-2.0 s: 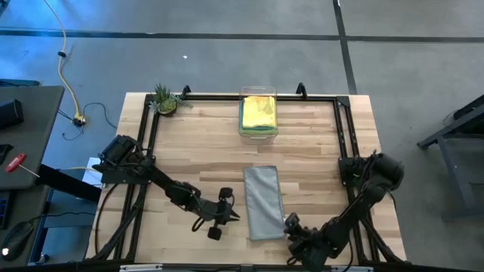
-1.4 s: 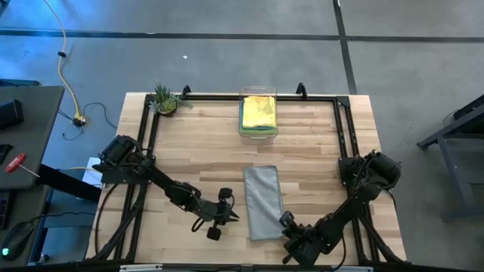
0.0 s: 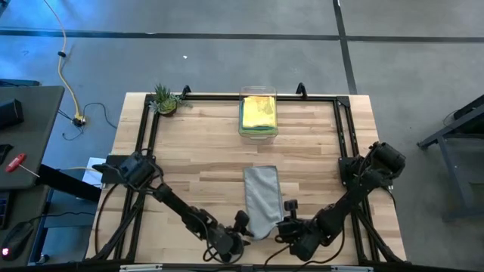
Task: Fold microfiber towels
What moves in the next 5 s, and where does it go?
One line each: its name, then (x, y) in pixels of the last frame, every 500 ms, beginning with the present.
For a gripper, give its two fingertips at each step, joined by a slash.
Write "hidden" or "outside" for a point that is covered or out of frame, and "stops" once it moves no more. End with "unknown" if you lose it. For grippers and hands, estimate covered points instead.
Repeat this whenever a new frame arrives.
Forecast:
gray microfiber towel: (263, 202) (262, 202) (262, 199) (262, 187) (263, 180) (263, 176) stops
robot's left gripper: (254, 236)/(250, 242) (254, 238)/(253, 239) (248, 231)/(248, 231) (245, 201)/(245, 201) (246, 175)/(246, 175) (247, 166)/(247, 166) (242, 160)/(244, 165) (243, 181)/(244, 183) (245, 187)/(245, 187) (248, 191)/(248, 191) (250, 181)/(250, 181)
robot's right gripper: (276, 224)/(276, 224) (275, 225)/(275, 225) (277, 228)/(277, 228) (274, 213)/(274, 213) (274, 181)/(274, 181) (276, 171)/(276, 171) (279, 166)/(279, 166) (279, 163)/(282, 158) (264, 174)/(264, 173) (262, 166)/(262, 166) (261, 165)/(261, 165)

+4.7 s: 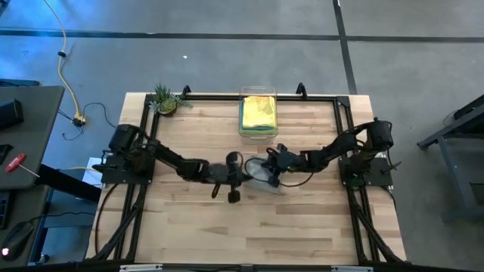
robot's left gripper: (252, 180)/(252, 180) (249, 184)/(249, 184) (249, 184)/(249, 184) (249, 185)/(249, 185) (249, 185)/(249, 185) (249, 185)/(249, 185) (249, 186)/(249, 186) (249, 186)/(249, 186) (245, 188)/(245, 190) (246, 183)/(245, 193) (250, 183)/(249, 188)
robot's right gripper: (262, 166)/(262, 166) (261, 165)/(261, 165) (256, 160)/(256, 160) (257, 156)/(257, 156) (274, 168)/(274, 168) (281, 162)/(281, 162) (277, 158)/(277, 158) (270, 161)/(270, 161) stops

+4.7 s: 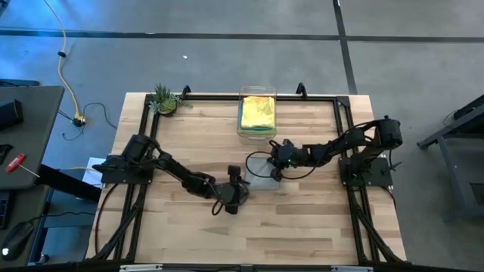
gray microfiber towel: (262, 173) (263, 173) (265, 172) (265, 173) (264, 176) (263, 179) (262, 159) (260, 124) (258, 97) (258, 108) (257, 112)
robot's left gripper: (250, 182)/(249, 192) (249, 185)/(249, 185) (254, 188)/(254, 188) (258, 188)/(258, 188) (259, 191)/(259, 191) (248, 181)/(248, 188) (222, 170)/(222, 177) (218, 169)/(218, 175) stops
robot's right gripper: (268, 160)/(268, 160) (267, 161)/(267, 161) (272, 185)/(273, 175) (269, 193)/(269, 181) (268, 185)/(267, 179) (268, 184)/(268, 184) (265, 170)/(265, 169) (262, 114)/(262, 114) (259, 90)/(259, 90) (258, 110)/(258, 109) (258, 125)/(259, 114)

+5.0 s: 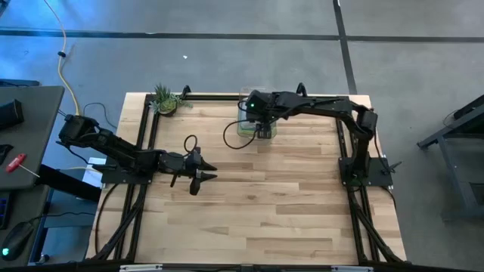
robot's left gripper: (217, 170)/(217, 176) (217, 171)/(217, 177) (217, 171)/(217, 177) (217, 171)/(217, 177) (217, 171)/(217, 177) (217, 171)/(217, 177) (217, 169)/(217, 173) (204, 164)/(204, 164) (199, 156)/(199, 156) (193, 146)/(193, 146) (190, 139)/(190, 140)
robot's right gripper: (258, 125)/(259, 114) (254, 120)/(255, 113) (252, 117)/(252, 116) (259, 118)/(259, 118) (260, 123)/(260, 123) (254, 110)/(254, 110) (255, 99)/(255, 99) (263, 113)/(263, 113) (292, 132)/(292, 132) (305, 136)/(305, 136) (306, 135)/(306, 135)

